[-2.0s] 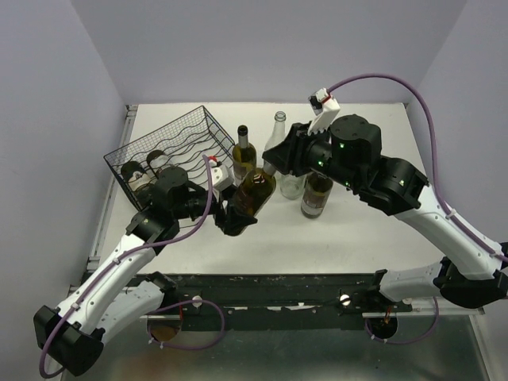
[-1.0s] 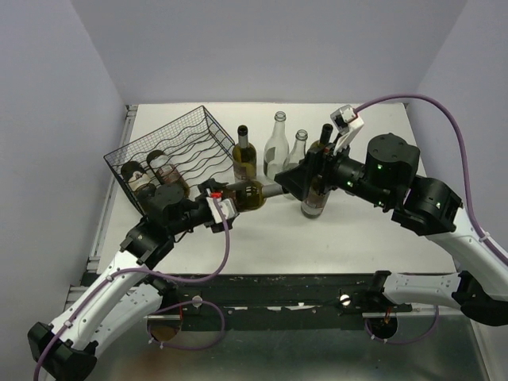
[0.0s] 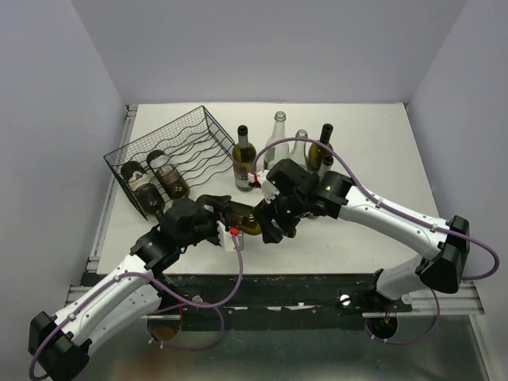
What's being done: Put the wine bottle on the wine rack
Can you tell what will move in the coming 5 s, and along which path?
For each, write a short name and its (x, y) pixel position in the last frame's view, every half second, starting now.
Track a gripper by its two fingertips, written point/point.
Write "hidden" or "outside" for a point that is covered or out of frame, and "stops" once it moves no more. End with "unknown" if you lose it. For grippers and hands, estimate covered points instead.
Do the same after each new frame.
green wine bottle with dark label: (242, 217) (241, 222) (241, 223) (242, 207) (247, 206) (230, 204) (217, 198) (204, 186) (194, 174) (189, 165) (192, 163)
robot's left gripper: (232, 199)/(233, 223) (229, 202)/(230, 226) (229, 205)/(229, 229) (228, 194)/(231, 221) (220, 189)/(229, 216) (179, 159)/(209, 176) (164, 159)/(197, 172) (161, 160)/(194, 171) (138, 163)/(174, 165) stops
robot's right gripper: (264, 240)/(277, 226) (265, 246)/(273, 236) (266, 248)/(271, 241) (268, 236)/(275, 230) (273, 236)/(280, 231) (255, 235)/(262, 230) (231, 230)/(239, 227) (225, 222)/(232, 218) (213, 207)/(220, 202) (207, 197)/(214, 193) (210, 193)/(216, 189)

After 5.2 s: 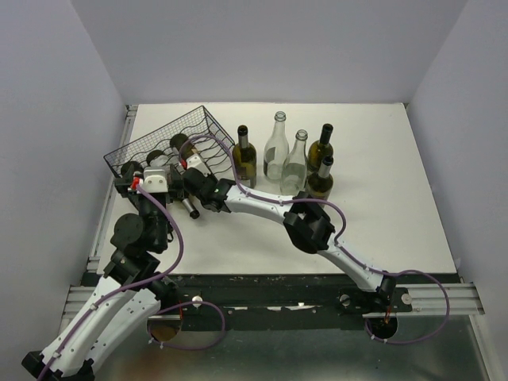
green wine bottle with tan label: (245, 161) (245, 161) (245, 161) (245, 161) (245, 161) (245, 161) (245, 166) (246, 171) (241, 175) (240, 175) (244, 171)
robot's left gripper: (135, 164)/(170, 163) (135, 165)/(171, 164) (135, 164)/(171, 163) (139, 163)/(175, 164) (142, 164)/(178, 165) (148, 163)/(183, 166) (153, 160)/(187, 164) (181, 152)/(211, 163) (216, 171)/(236, 192) (226, 182)/(242, 202) (233, 189)/(245, 209)
robot's right gripper: (209, 193)/(216, 189) (203, 191)/(217, 182) (201, 184)/(219, 174) (201, 159)/(224, 150) (223, 138)/(248, 134) (232, 142)/(249, 139) (239, 139)/(247, 137) (245, 142)/(254, 140) (246, 149)/(255, 147) (245, 144)/(253, 142) (254, 139)/(261, 137)

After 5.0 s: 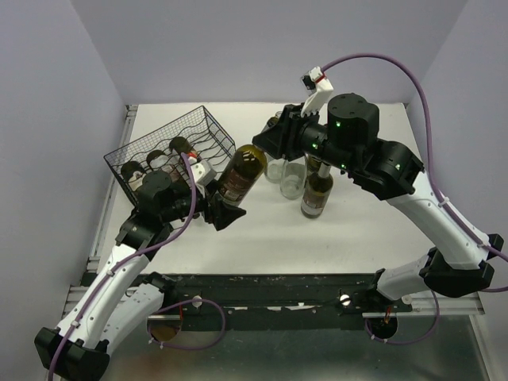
green wine bottle with tan label: (244, 171) (244, 171) (243, 170) (243, 168) (247, 186) (250, 198) (252, 199) (253, 198) (259, 185) (256, 194) (242, 187)
robot's left gripper: (232, 188)/(246, 209) (230, 189)/(243, 211) (221, 165)/(237, 192) (214, 151)/(229, 175) (218, 159)/(225, 182) (223, 164)/(226, 186) (226, 166)/(228, 188) (224, 166)/(227, 190) (215, 167)/(224, 192) (183, 146)/(213, 165) (180, 150)/(211, 167)
robot's right gripper: (254, 139)/(261, 137) (253, 140)/(260, 138) (248, 147)/(270, 137) (277, 167)/(295, 148) (272, 198)/(294, 179) (273, 225)/(289, 205) (273, 227)/(281, 216) (274, 226)/(279, 220) (279, 213)/(286, 209) (274, 224)/(281, 220) (256, 216)/(264, 213)

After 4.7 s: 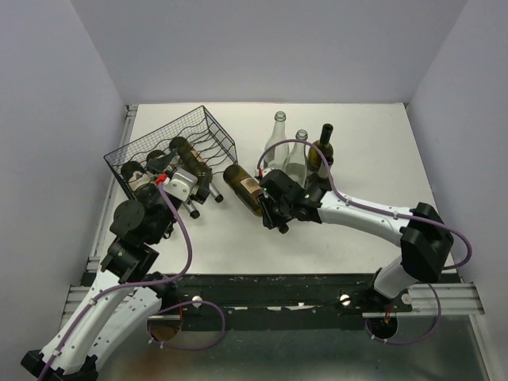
green wine bottle with tan label: (250, 194) (235, 182) (226, 174) (216, 162) (210, 150) (208, 145) stops
robot's left gripper: (179, 149)/(211, 167) (180, 150)/(211, 168) (180, 151)/(211, 169) (180, 152)/(211, 168) (181, 152)/(211, 168) (182, 153)/(212, 169) (181, 153)/(212, 169) (180, 153)/(211, 169) (171, 151)/(203, 161) (197, 144)/(221, 150) (205, 142)/(218, 145)
robot's right gripper: (265, 222)/(272, 219) (248, 209)/(256, 206) (240, 203)/(247, 199) (234, 191)/(240, 187) (227, 175)/(233, 170) (226, 169)/(232, 164) (221, 165)/(232, 155) (222, 158)/(237, 147) (227, 151)/(247, 141) (260, 149)/(277, 142) (288, 168)/(301, 162)

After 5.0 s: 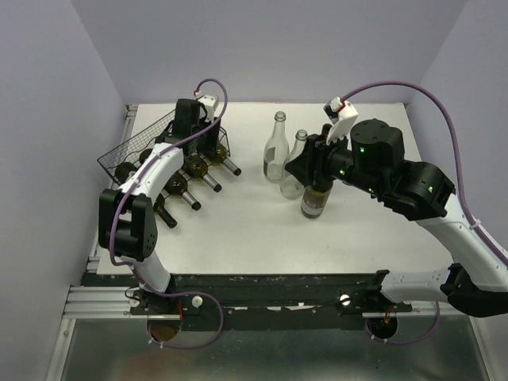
green wine bottle with dark label: (187, 158) (187, 158) (191, 160) (201, 168) (203, 171) stops
green wine bottle with tan label: (206, 144) (206, 144) (210, 146) (220, 152) (222, 156) stops
green wine bottle with brown label: (317, 191) (317, 191) (317, 191) (317, 191) (317, 191) (317, 191) (317, 191) (316, 190) (313, 190) (301, 196) (286, 205)
black wire wine rack: (164, 154) (164, 154) (167, 157) (176, 165) (179, 169) stops
dark wine bottle with black neck: (143, 191) (143, 191) (147, 195) (160, 205) (161, 209) stops
wine bottle with white and maroon label: (167, 176) (167, 176) (171, 179) (182, 187) (184, 191) stops
robot's left gripper: (205, 138)/(218, 141) (207, 147)/(213, 149) (210, 149)/(210, 149) (223, 156)/(223, 156) (213, 149)/(234, 162) (196, 143)/(224, 151) (187, 161)/(215, 162) (194, 173)/(220, 181) (198, 185)/(222, 195) (212, 194)/(231, 210) (243, 207)/(255, 227)
robot's right gripper: (286, 165)/(299, 160) (288, 173)/(301, 167) (289, 172)/(302, 167) (290, 175)/(303, 171) (290, 175)/(313, 169) (302, 173)/(331, 169) (320, 174)/(348, 174) (309, 171)/(329, 171) (321, 164)/(332, 165) (317, 168)/(326, 168) (297, 170)/(305, 170)

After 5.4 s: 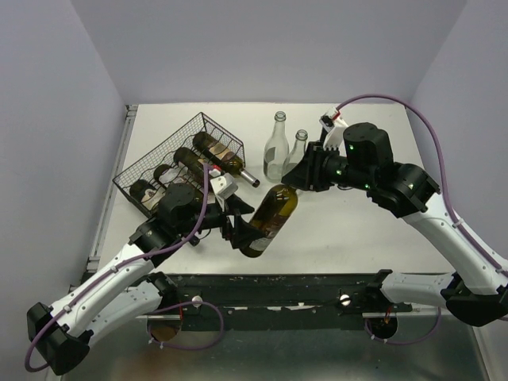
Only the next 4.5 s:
green wine bottle with brown label: (273, 216) (269, 216) (268, 195) (262, 202) (256, 226) (259, 216) (264, 209) (264, 208) (261, 193) (255, 180)
robot's left gripper: (255, 209)/(266, 231) (268, 220)/(273, 239) (259, 199)/(268, 222) (242, 203)/(245, 232) (246, 199)/(242, 226) (247, 186)/(241, 211) (252, 182)/(245, 206) (250, 184)/(244, 208) (247, 177)/(244, 205) (230, 173)/(234, 202)
robot's right gripper: (283, 178)/(290, 178) (280, 180)/(286, 179) (284, 183)/(299, 175) (318, 177)/(336, 164) (289, 212)/(305, 198) (284, 226)/(298, 213) (274, 231)/(284, 222) (271, 233)/(281, 226) (273, 231)/(278, 228) (272, 212)/(279, 209)

